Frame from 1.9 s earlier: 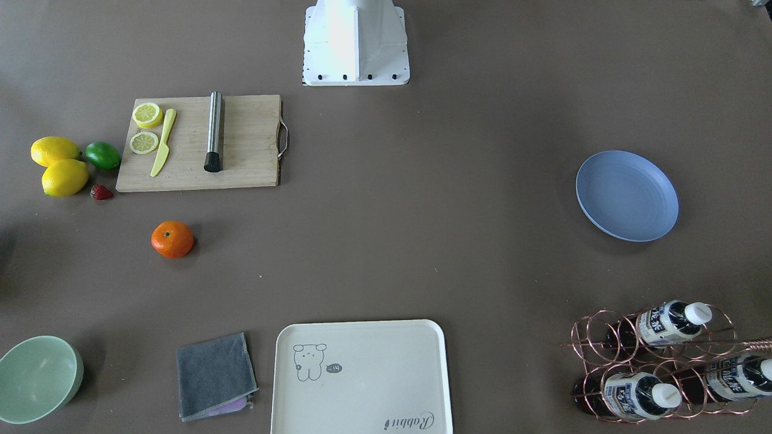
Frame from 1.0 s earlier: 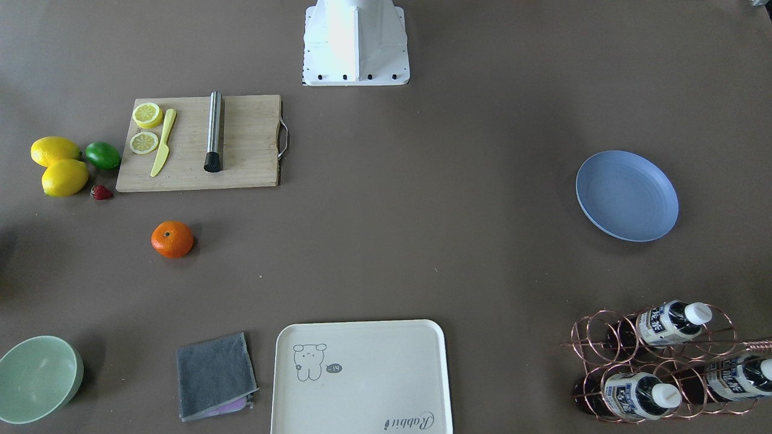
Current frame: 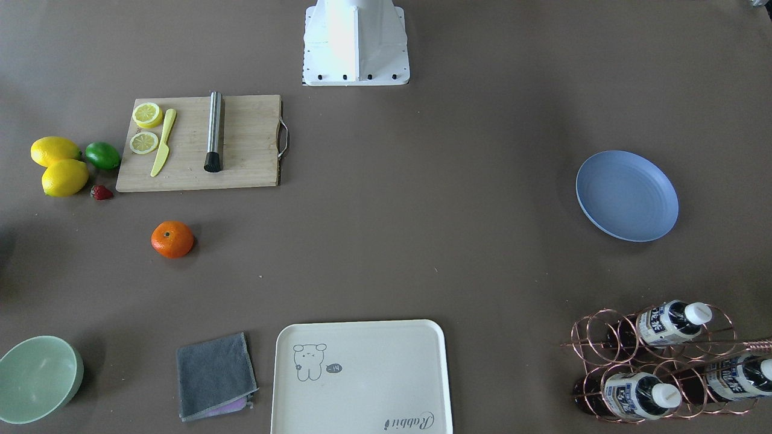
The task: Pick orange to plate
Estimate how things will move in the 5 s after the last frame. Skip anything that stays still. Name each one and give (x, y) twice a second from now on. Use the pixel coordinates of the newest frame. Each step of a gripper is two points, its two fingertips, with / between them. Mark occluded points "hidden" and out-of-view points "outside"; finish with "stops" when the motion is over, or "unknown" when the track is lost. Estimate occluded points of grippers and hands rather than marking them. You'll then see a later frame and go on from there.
robot's left gripper: outside outside outside outside outside outside outside/(741, 172) (748, 194)/(709, 181) (710, 193)/(675, 179) (695, 192)/(661, 178) (686, 200)/(654, 187)

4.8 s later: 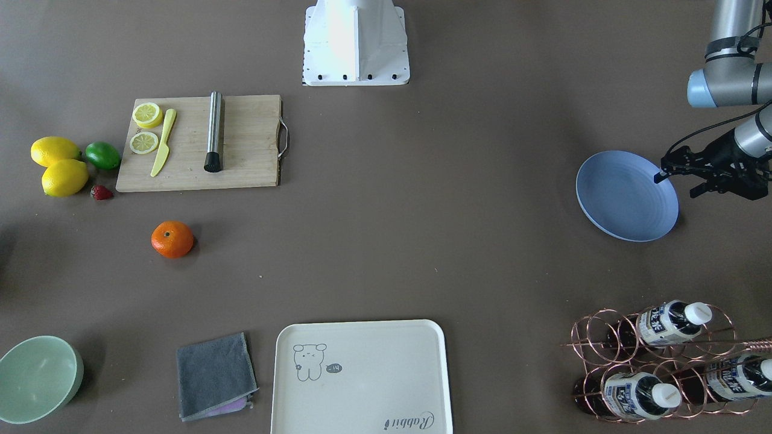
blue plate: (627, 195) (621, 196) (614, 196) (596, 197) (547, 198) (483, 200) (403, 198) (352, 186) (349, 200) stops
robot's left gripper: (690, 194)/(656, 180) (684, 203)/(653, 192) (664, 201)/(662, 201) (651, 200)/(649, 199) (620, 195)/(619, 194) (531, 195)/(530, 195) (443, 185)/(442, 185) (398, 172)/(396, 172) (398, 183)/(396, 183) (422, 183)/(392, 184) (432, 186)/(396, 188)
robot's right gripper: outside outside outside outside outside outside (86, 210)/(37, 217) (112, 219)/(63, 225) (127, 222)/(79, 226) (142, 222)/(94, 226) (183, 236)/(137, 237)

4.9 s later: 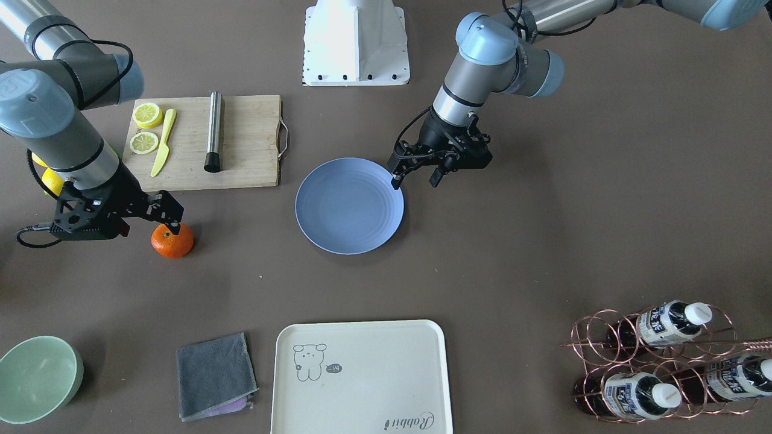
orange: (172, 240) (174, 240) (176, 241) (177, 241) (231, 222) (284, 202) (329, 191) (346, 200) (350, 202) stops
robot's left gripper: (430, 185)/(395, 186) (435, 188)/(399, 189) (435, 188)/(399, 189) (441, 191)/(404, 193) (517, 214)/(475, 210) (623, 225)/(576, 218) (698, 215)/(651, 213) (728, 205)/(682, 205) (730, 206)/(684, 205) (733, 203)/(687, 203) outside/(741, 180)
robot's right gripper: (177, 232)/(130, 233) (195, 241)/(150, 242) (194, 241)/(150, 240) (198, 242)/(161, 243) (237, 223)/(199, 223) (307, 200)/(271, 202) (350, 191)/(315, 194) (364, 202)/(331, 206) (372, 202)/(333, 207) (361, 192)/(316, 196) (244, 183)/(189, 186)

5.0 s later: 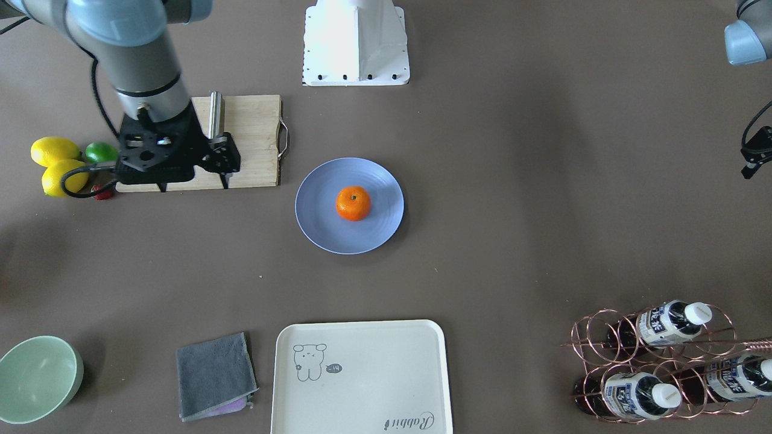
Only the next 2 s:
robot's left gripper: outside/(746, 177) outside outside stops
robot's right gripper: (227, 185)/(170, 188) (19, 187)/outside outside outside outside

